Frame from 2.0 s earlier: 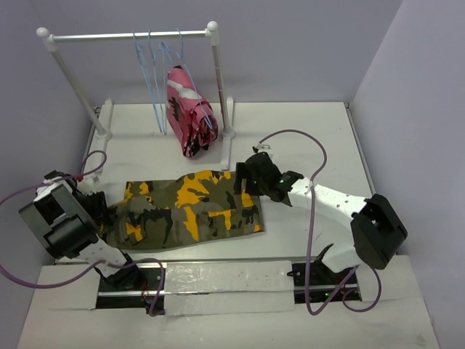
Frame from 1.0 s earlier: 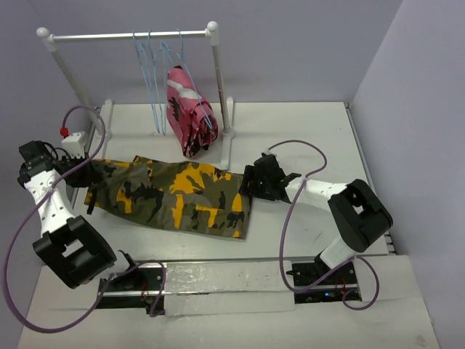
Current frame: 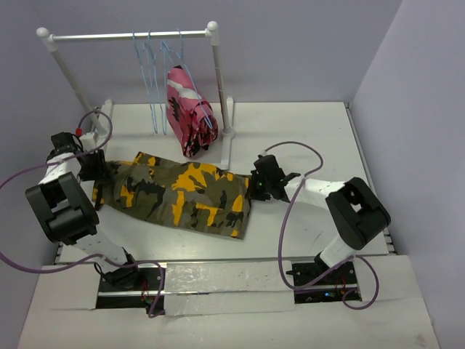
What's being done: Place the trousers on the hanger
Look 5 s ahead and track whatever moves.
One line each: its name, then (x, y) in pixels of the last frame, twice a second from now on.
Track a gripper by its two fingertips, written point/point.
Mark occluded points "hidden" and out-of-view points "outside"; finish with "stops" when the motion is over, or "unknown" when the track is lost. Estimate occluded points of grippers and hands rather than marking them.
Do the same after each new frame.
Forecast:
orange and green camouflage trousers: (177, 195) (188, 192) stops
light blue wire hanger: (146, 84) (147, 84) (150, 84) (151, 82) (151, 82) (153, 81) (144, 81) (134, 80) (126, 81) (119, 93) (108, 110)
robot's left gripper: (100, 178)/(110, 176) (93, 187)/(114, 183) (79, 131)/(102, 134) (106, 63)/(132, 69) (128, 74)/(150, 76) (133, 75)/(153, 76) (136, 78)/(144, 79) (134, 77)/(134, 77) (120, 67)/(120, 67) (118, 88)/(118, 88) (105, 111)/(105, 111)
robot's right gripper: (247, 196)/(247, 196) (258, 182)/(260, 182) (264, 173)/(277, 174) (269, 178)/(283, 181) (271, 184)/(284, 187) (272, 186)/(284, 189) (272, 190)/(285, 193) (272, 190)/(285, 193) (272, 190)/(285, 193) (274, 184)/(287, 187) (276, 177)/(289, 179)

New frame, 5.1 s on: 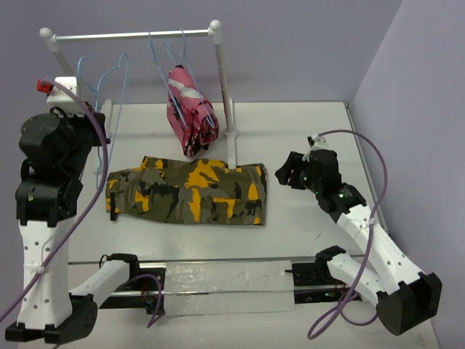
light blue wire hanger: (106, 113) (125, 145) (164, 167) (177, 185) (179, 185) (179, 184) (180, 186) (188, 183) (204, 187) stops
robot's left gripper: (103, 113)/(103, 113) (120, 152)/(120, 152) (156, 168)/(156, 168) (178, 185)/(178, 185) (178, 184)/(178, 184) (179, 185)/(179, 185) (179, 187)/(179, 187) (176, 189)/(184, 194) (170, 173)/(183, 181) (170, 181)/(184, 185) (175, 176)/(178, 177)
robot's right gripper: (276, 173)/(289, 175) (248, 163)/(261, 163) (216, 165)/(228, 167) (198, 171)/(210, 174) (190, 169)/(200, 175) (191, 160)/(199, 168) (186, 158)/(194, 167) (183, 159)/(183, 159) (192, 170)/(192, 170) stops

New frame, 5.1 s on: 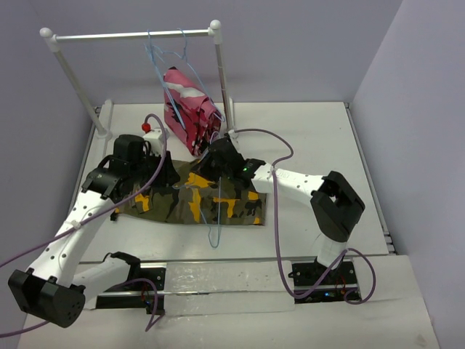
orange and green camouflage trousers: (190, 192) (190, 192) (190, 192) (193, 194) (196, 196) (199, 198) (218, 197) (201, 199) (196, 199) stops
light blue wire hanger: (206, 186) (203, 188) (198, 188) (197, 189) (197, 189) (196, 190) (199, 191) stops
robot's left gripper: (174, 177)/(180, 178) (178, 178)/(178, 178) (171, 174)/(171, 174) (169, 174)/(169, 174) (167, 174)/(167, 174) (168, 175)/(168, 175) (172, 177)/(172, 177) stops
robot's right gripper: (193, 170)/(193, 170) (190, 169)/(195, 172) (204, 187)/(217, 191) (257, 193)/(271, 201) (259, 203)/(262, 205) (267, 209)/(267, 209) (280, 188)/(280, 188) (211, 195)/(211, 195) (191, 203)/(192, 203) (190, 199)/(203, 194) (210, 193)/(217, 192)

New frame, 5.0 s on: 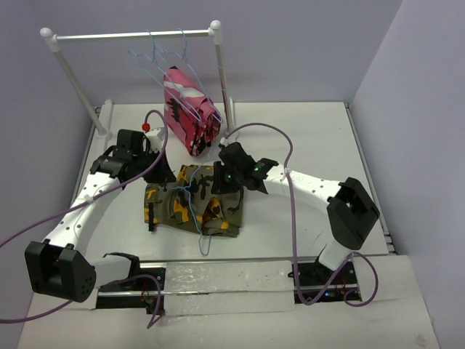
light blue wire hanger: (199, 194) (201, 194) (200, 189) (201, 188) (201, 187) (203, 185) (209, 183) (222, 186) (239, 192) (242, 193) (243, 193)
robot's left gripper: (176, 179)/(176, 179) (179, 178)/(179, 178) (183, 172)/(183, 172) (183, 172)/(183, 172) (183, 172)/(183, 172) (185, 171)/(185, 171) (181, 169)/(194, 169) (178, 157)/(191, 159) (175, 190)/(190, 191) (186, 195)/(195, 195) (190, 189)/(198, 189)
robot's right gripper: (212, 192)/(218, 192) (209, 207)/(209, 207) (190, 208)/(190, 208) (198, 201)/(199, 201) (201, 188)/(214, 187) (188, 192)/(199, 191) (203, 192)/(203, 192) (222, 189)/(222, 189) (233, 191)/(233, 191) (238, 191)/(238, 191) (239, 191)/(239, 191)

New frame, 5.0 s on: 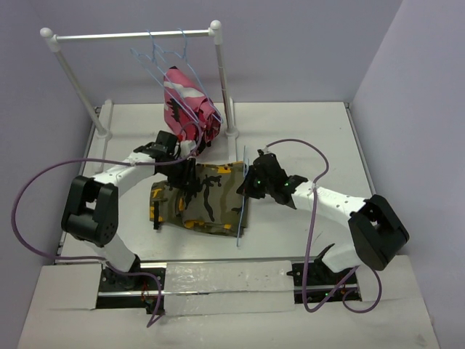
orange and green camouflage trousers: (201, 198) (204, 198) (206, 195) (203, 191) (203, 190) (204, 191) (203, 191) (204, 195) (212, 199) (208, 193) (216, 181)
light blue wire hanger: (243, 193) (250, 193) (253, 191) (251, 188) (250, 190) (247, 194) (246, 196) (250, 196) (255, 193) (243, 182) (225, 168)
robot's left gripper: (190, 189)/(198, 189) (198, 188)/(198, 188) (203, 180)/(203, 180) (193, 169)/(193, 169) (190, 167)/(190, 167) (194, 165)/(194, 165) (196, 161)/(196, 161) (168, 179)/(171, 181) (167, 171)/(177, 178) (201, 178)/(206, 192) (199, 179)/(205, 201)
robot's right gripper: (239, 191)/(239, 191) (247, 191)/(247, 191) (254, 191)/(254, 191) (257, 190)/(257, 190) (252, 189)/(252, 189) (248, 198)/(248, 198) (243, 199)/(243, 199) (251, 197)/(251, 197) (252, 196)/(252, 196) (236, 180)/(236, 180) (211, 159)/(211, 159)

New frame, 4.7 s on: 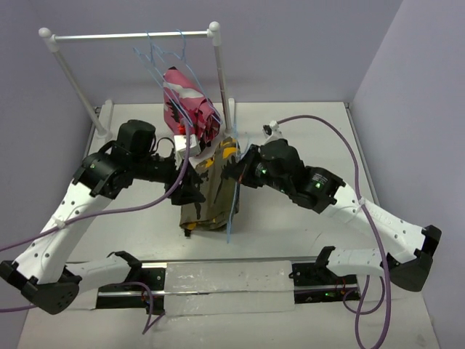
orange and green camouflage trousers: (211, 186) (220, 177) (213, 170) (209, 164) (204, 162) (196, 172) (197, 173) (198, 175) (198, 178) (196, 180) (188, 179)
light blue wire hanger: (236, 176) (215, 161) (206, 155) (203, 149) (198, 147) (188, 150) (187, 149) (187, 149) (186, 149) (184, 148) (176, 147)
robot's left gripper: (202, 182)/(206, 199) (198, 171)/(206, 192) (197, 169)/(209, 185) (198, 170)/(200, 171) (192, 166)/(192, 166) (184, 166)/(186, 168) (183, 162)/(187, 167) (184, 160)/(184, 160) (182, 161)/(182, 161) (182, 162)/(182, 162) (171, 158)/(171, 158)
robot's right gripper: (228, 171)/(228, 171) (203, 159)/(203, 159) (193, 150)/(193, 150) (191, 143)/(191, 143) (187, 140)/(187, 140) (180, 143)/(180, 143) (179, 144)/(179, 144) (180, 141)/(180, 141) (174, 139)/(176, 140) (166, 140)/(173, 145) (166, 139)/(175, 146)

